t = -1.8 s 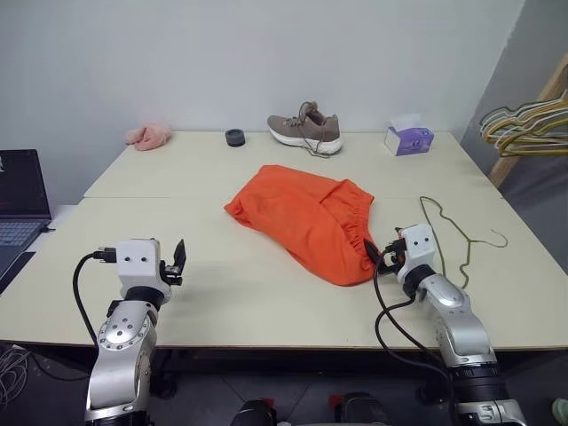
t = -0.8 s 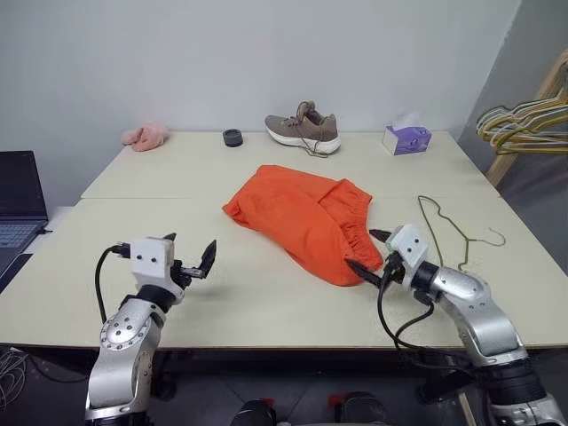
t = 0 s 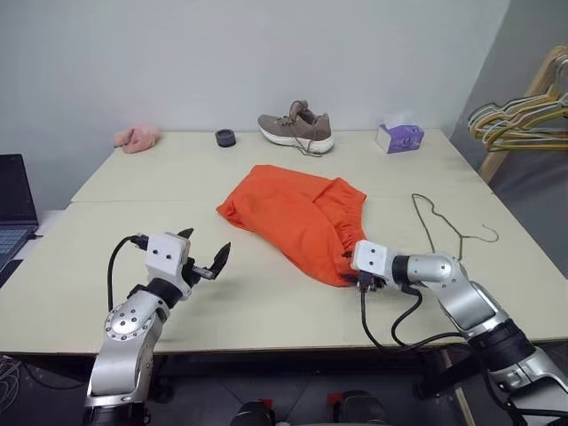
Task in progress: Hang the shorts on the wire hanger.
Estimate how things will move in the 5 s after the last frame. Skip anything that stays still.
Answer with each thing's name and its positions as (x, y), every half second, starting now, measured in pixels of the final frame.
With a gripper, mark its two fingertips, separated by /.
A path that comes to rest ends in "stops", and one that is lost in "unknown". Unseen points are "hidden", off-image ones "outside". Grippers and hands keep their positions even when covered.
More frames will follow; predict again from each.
orange shorts: (299, 219) (293, 219) (285, 219) (278, 220) (276, 223) (268, 235) (262, 247) (256, 259) stops
green wire hanger: (449, 234) (442, 233) (433, 230) (424, 228) (420, 226) (417, 226) (425, 228) (432, 230) (435, 231) (437, 232) (428, 229)
left gripper: (193, 228)/(231, 242) (204, 207)/(236, 224) (210, 196)/(239, 210) (214, 205)/(240, 212) (226, 226)/(241, 231) (225, 254)/(231, 258) (214, 270)/(233, 280) (203, 286)/(234, 303) (206, 280)/(234, 296) (196, 236)/(219, 245) (210, 221)/(222, 225)
right gripper: (341, 276)/(343, 255) (336, 263)/(338, 253) (334, 256)/(336, 254) (335, 259)/(337, 257) (333, 261)/(334, 258) (332, 265)/(333, 259) (337, 278)/(336, 255) (342, 290)/(339, 251) (340, 284)/(337, 266) (341, 277)/(340, 273) (343, 276)/(343, 272)

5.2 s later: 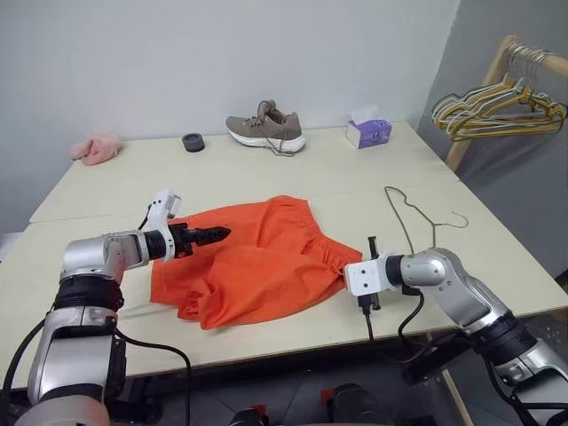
orange shorts: (250, 264) (250, 264) (250, 263) (251, 263) (251, 263) (248, 264) (254, 240) (263, 215) (269, 217) (274, 252) (274, 254)
green wire hanger: (422, 227) (422, 227) (422, 227) (422, 227) (424, 228) (429, 230) (420, 224) (407, 217) (409, 219) (429, 230) (430, 231)
left gripper: (225, 228)/(231, 232) (241, 245)/(246, 248) (240, 250)/(245, 254) (255, 238)/(257, 241) (269, 311)/(272, 314) (210, 238)/(214, 240) (196, 210)/(199, 212) (190, 210)/(193, 213) (186, 243)/(189, 246) (192, 301)/(199, 305) (185, 284)/(213, 299)
right gripper: (343, 276)/(343, 272) (343, 276)/(343, 272) (343, 279)/(343, 275) (341, 276)/(341, 272) (343, 273)/(343, 270) (330, 279)/(332, 272) (319, 256)/(321, 251) (314, 237)/(315, 233) (313, 240)/(314, 236) (327, 291)/(327, 282) (335, 314)/(330, 279)

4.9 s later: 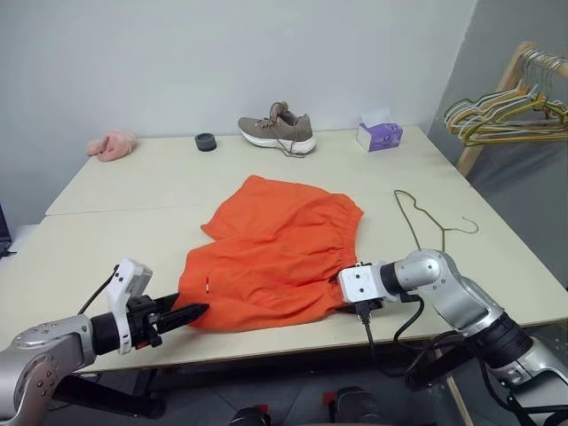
orange shorts: (274, 255) (274, 253) (271, 259) (269, 260) (262, 262) (252, 265) (246, 268) (249, 266) (245, 267) stops
green wire hanger: (430, 231) (428, 230) (427, 229) (427, 228) (419, 225) (408, 222) (398, 221) (399, 225) (341, 208) (299, 207) (285, 211)
left gripper: (184, 293)/(209, 305) (190, 269)/(224, 293) (176, 289)/(208, 321) (153, 200)/(179, 219) (212, 195)/(234, 219) (264, 194)/(283, 221) (265, 189)/(283, 218) (260, 192)/(279, 219) (219, 176)/(241, 195) (235, 209)/(249, 232) (250, 231)/(256, 244)
right gripper: (334, 310)/(330, 279) (342, 324)/(334, 279) (346, 316)/(343, 272) (354, 309)/(353, 268) (385, 261)/(402, 236) (409, 226)/(438, 213) (406, 230)/(426, 223) (412, 230)/(417, 226) (362, 204)/(364, 200) (324, 197)/(326, 192) (311, 198)/(312, 194)

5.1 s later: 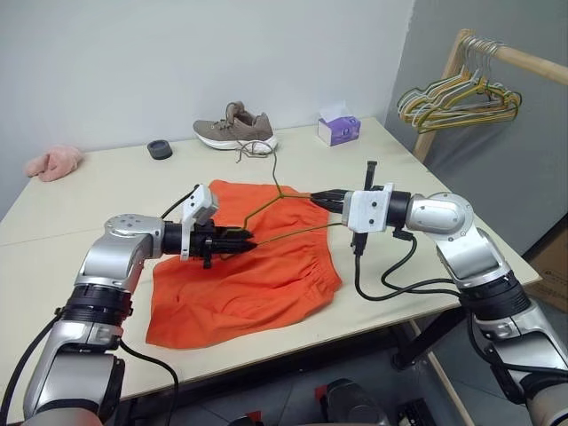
orange shorts: (244, 267) (244, 267) (243, 267) (244, 267) (244, 267) (243, 267) (244, 266) (244, 266) (245, 265) (248, 264) (250, 257)
green wire hanger: (283, 211) (287, 213) (300, 223) (305, 232) (308, 233) (338, 234) (394, 237) (374, 236) (366, 237) (355, 227) (326, 199)
left gripper: (253, 234)/(257, 244) (251, 238)/(255, 241) (255, 240)/(257, 243) (257, 247)/(260, 250) (259, 239)/(262, 253) (212, 196)/(227, 217) (201, 233)/(217, 253) (234, 257)/(244, 283) (240, 259)/(248, 286) (248, 254)/(257, 281) (232, 219)/(250, 245)
right gripper: (310, 199)/(311, 194) (315, 217)/(318, 201) (338, 248)/(347, 210) (337, 262)/(338, 245) (339, 261)/(341, 255) (372, 267)/(374, 264) (406, 286)/(408, 283) (383, 287)/(386, 284) (383, 288)/(386, 286) (363, 277)/(366, 274) (337, 246)/(340, 243)

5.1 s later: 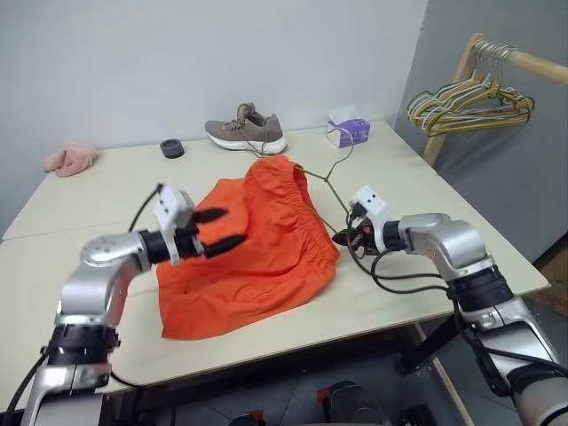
orange shorts: (250, 256) (242, 264) (237, 267) (234, 269) (232, 272) (226, 273) (226, 274) (238, 275) (236, 272) (242, 276) (248, 279)
green wire hanger: (319, 193) (295, 215) (280, 225) (275, 228) (271, 216) (262, 200) (256, 197) (246, 201) (237, 185) (243, 195) (249, 204)
left gripper: (228, 210)/(248, 236) (218, 185)/(233, 216) (230, 201)/(242, 232) (236, 219)/(246, 236) (238, 232)/(241, 235) (233, 225)/(236, 228) (228, 226)/(231, 228) (216, 235)/(220, 237) (213, 221)/(216, 224) (216, 231)/(219, 233) (220, 240)/(223, 243)
right gripper: (332, 239)/(335, 236) (328, 242)/(330, 238) (323, 241)/(324, 237) (326, 243)/(329, 233) (326, 259)/(339, 232) (310, 273)/(330, 249) (315, 261)/(320, 256) (339, 238)/(343, 235) (316, 258)/(337, 237) (318, 249)/(333, 235) (321, 241)/(330, 233)

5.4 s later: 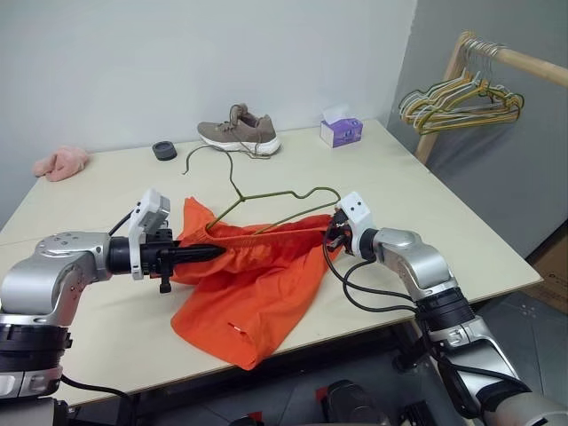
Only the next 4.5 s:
orange shorts: (253, 281) (253, 285) (259, 285) (264, 283) (268, 282) (271, 282) (276, 285) (280, 287) (284, 288) (293, 280)
green wire hanger: (254, 212) (240, 228) (243, 233) (262, 233) (261, 238) (264, 241) (273, 247) (279, 251) (286, 256) (300, 248)
left gripper: (223, 248)/(225, 250) (205, 263)/(209, 265) (208, 262)/(210, 265) (226, 257)/(229, 260) (225, 260)/(227, 263) (230, 262)/(233, 264) (236, 265)/(239, 267) (240, 267)/(243, 270) (248, 269)/(250, 272) (234, 233)/(241, 261)
right gripper: (323, 233)/(327, 231) (333, 231)/(336, 227) (327, 233)/(329, 230) (318, 229)/(319, 225) (338, 232)/(339, 228) (321, 238)/(322, 233) (320, 267)/(315, 231) (332, 278)/(332, 246) (320, 264)/(320, 258) (338, 255)/(339, 249)

